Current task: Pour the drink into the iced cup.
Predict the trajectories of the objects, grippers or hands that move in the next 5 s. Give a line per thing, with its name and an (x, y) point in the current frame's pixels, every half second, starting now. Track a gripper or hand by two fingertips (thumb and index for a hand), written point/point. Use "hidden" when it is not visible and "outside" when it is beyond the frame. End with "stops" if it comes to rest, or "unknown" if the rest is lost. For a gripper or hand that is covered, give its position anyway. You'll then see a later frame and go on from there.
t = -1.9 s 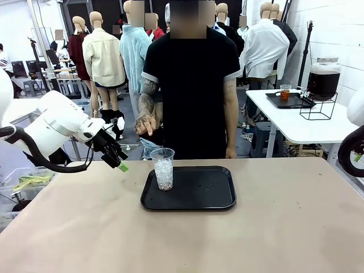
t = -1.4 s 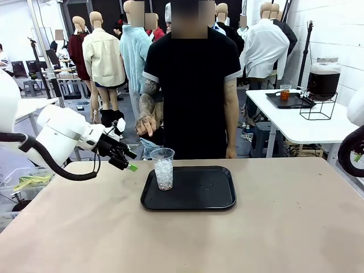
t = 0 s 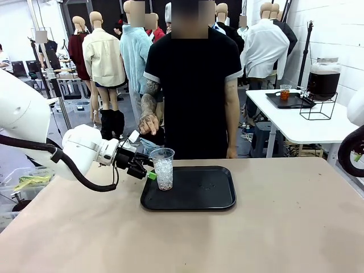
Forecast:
clear plastic cup with ice: (164, 169) (164, 169) (164, 169) (164, 169) (164, 169) (164, 169) (164, 169) (164, 169) (164, 169) (164, 168) (163, 149)
robot's left gripper: (157, 179)/(159, 167) (161, 179)/(163, 168) (165, 180)/(168, 169) (167, 180)/(171, 169) (169, 180)/(172, 169) (170, 180)/(173, 171) (170, 180)/(173, 171) (170, 180)/(173, 170) (170, 180)/(173, 171) (170, 179)/(173, 169) (171, 161)/(174, 151)

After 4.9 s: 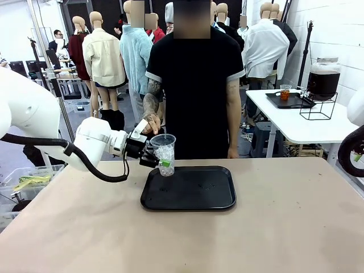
clear plastic cup with ice: (164, 155) (160, 127) (158, 118) (157, 117) (157, 116) (155, 111) (151, 106) (148, 105) (149, 104) (198, 97) (255, 90)
hand on the left: (160, 127)/(156, 134) (163, 127)/(158, 136) (175, 130)/(160, 146) (172, 129)/(162, 141) (169, 129)/(163, 137) (166, 124)/(159, 127) (163, 119)/(153, 120) (159, 119)/(150, 120) (160, 117)/(151, 118) (203, 106)/(206, 108) (256, 96)/(263, 97)
hand on the right: (229, 158)/(233, 163) (229, 158)/(233, 163) (229, 158)/(233, 163) (229, 158)/(233, 162) (229, 158)/(233, 162) (226, 158)/(230, 162) (223, 158)/(227, 163) (222, 158)/(227, 163) (221, 157)/(225, 160) (232, 147)/(236, 151) (250, 88)/(257, 90)
robot's left gripper: (171, 165)/(174, 155) (168, 139)/(170, 129) (166, 127)/(166, 118) (164, 126)/(164, 118) (158, 125)/(158, 115) (137, 128)/(129, 118) (92, 138)/(74, 128) (72, 161)/(50, 153) (75, 159)/(53, 150) stops

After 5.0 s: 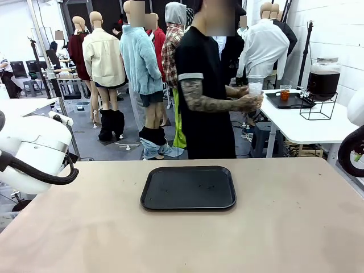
clear plastic cup with ice: (255, 90) (274, 95) (290, 105) (295, 105) (297, 105) stops
hand on the left: (256, 96)/(263, 97) (274, 98)/(283, 101) (311, 77)/(315, 78) (309, 81)/(315, 82) stops
hand on the right: (250, 88)/(257, 90) (270, 94)/(278, 93) (289, 105)/(293, 101) (294, 106)/(297, 101) stops

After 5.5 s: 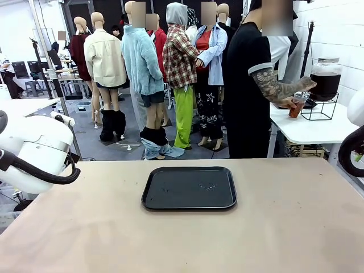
clear plastic cup with ice: (297, 105) (295, 105) (292, 104) (292, 101) (291, 97) stops
hand on the left: (309, 83)/(316, 84) (309, 82)/(315, 83) (308, 81)/(313, 82) (298, 89)/(302, 90) (288, 96)/(291, 99) (279, 104)/(279, 107) (254, 123)/(250, 128) (206, 147)/(202, 152) (177, 153)/(175, 158) (164, 156)/(162, 161) (159, 158)/(156, 162)
hand on the right: (296, 107)/(299, 101) (293, 107)/(297, 101) (291, 106)/(295, 101) (292, 102)/(293, 97) (293, 98)/(292, 93) (291, 95)/(289, 90) (287, 94)/(286, 90) outside (246, 146)/(249, 149) (229, 154)/(232, 156) (223, 158)/(227, 161)

